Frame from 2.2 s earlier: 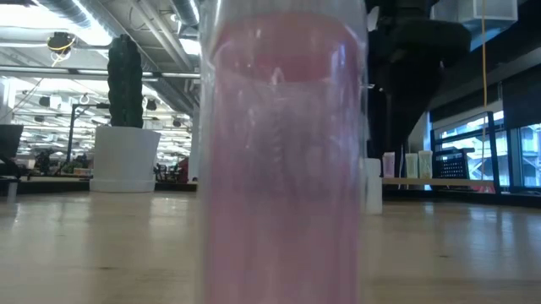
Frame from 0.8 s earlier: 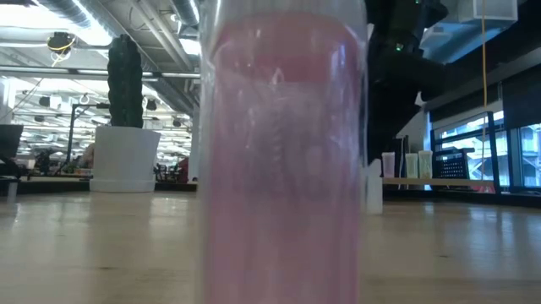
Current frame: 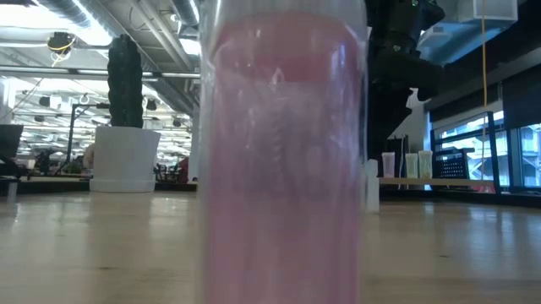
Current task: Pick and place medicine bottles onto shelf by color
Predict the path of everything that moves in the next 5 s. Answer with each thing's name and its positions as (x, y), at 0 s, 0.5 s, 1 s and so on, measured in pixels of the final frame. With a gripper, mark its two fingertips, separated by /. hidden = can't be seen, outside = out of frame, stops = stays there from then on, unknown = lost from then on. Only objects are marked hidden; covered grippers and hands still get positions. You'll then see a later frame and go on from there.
black robot gripper: (369, 163)/(359, 164) (369, 163)/(359, 164) (367, 164)/(358, 165) (360, 160)/(351, 160) (354, 155)/(345, 156) (347, 151)/(338, 152) (338, 145)/(330, 147) (330, 140)/(322, 141) (327, 139)/(320, 141) (328, 142)/(320, 144) (328, 146)/(320, 147)

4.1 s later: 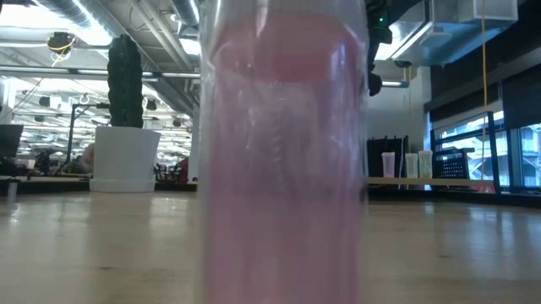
black robot gripper: (327, 139)/(320, 141) (328, 143)/(320, 144) (328, 147)/(320, 148) (329, 150)/(320, 150) (328, 151)/(319, 151) (330, 152)/(316, 152) (331, 140)/(310, 141) (325, 116)/(302, 118) (318, 89)/(292, 93) (305, 51)/(279, 57) outside

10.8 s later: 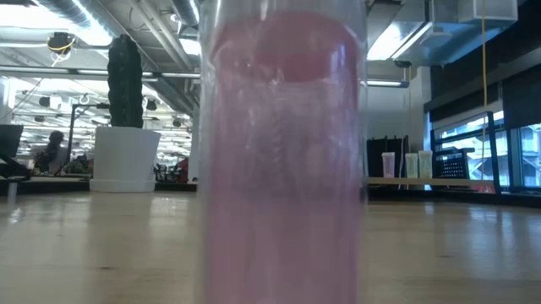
pink translucent bottle: (282, 152) (282, 152) (282, 152) (282, 152) (282, 152) (282, 152) (282, 152) (284, 152) (303, 149) (306, 152) (302, 129)
black robot gripper: outside outside outside outside (372, 21)/(179, 76) (371, 29)/(171, 81) (367, 25)/(179, 72) (355, 21)/(200, 55) (387, 4)/(221, 10) (365, 16)/(223, 26) (337, 12)/(237, 21)

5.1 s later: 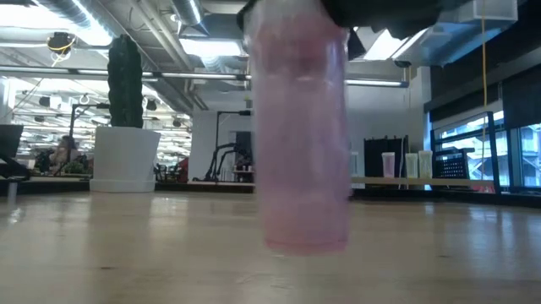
pink translucent bottle: (301, 123) (325, 79) (378, 59) (406, 92) (410, 121) (409, 145) (408, 169) (411, 172) (406, 167) (394, 161) (388, 170)
black robot gripper: (331, 10)/(241, 19) (340, 10)/(282, 12) (391, 6)/(344, 17) (409, 58)/(391, 56) (409, 94)/(400, 88) (407, 121)/(400, 116) (405, 149)/(400, 144) (407, 152)/(402, 148) (402, 148)/(397, 144) (391, 143)/(386, 138) (385, 151)/(380, 147)

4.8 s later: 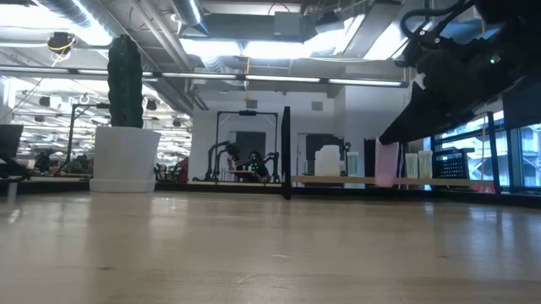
pink translucent bottle: (386, 163) (390, 180) (393, 186) stops
black robot gripper: (384, 144)/(379, 139) (388, 163)/(383, 158) (390, 171)/(385, 165) (389, 172)/(384, 166) (376, 148)/(371, 139) (363, 123)/(358, 112) (383, 82)/(380, 75) (384, 91)/(381, 61) (397, 114)/(382, 99) (410, 139)/(383, 143) (407, 164)/(382, 163)

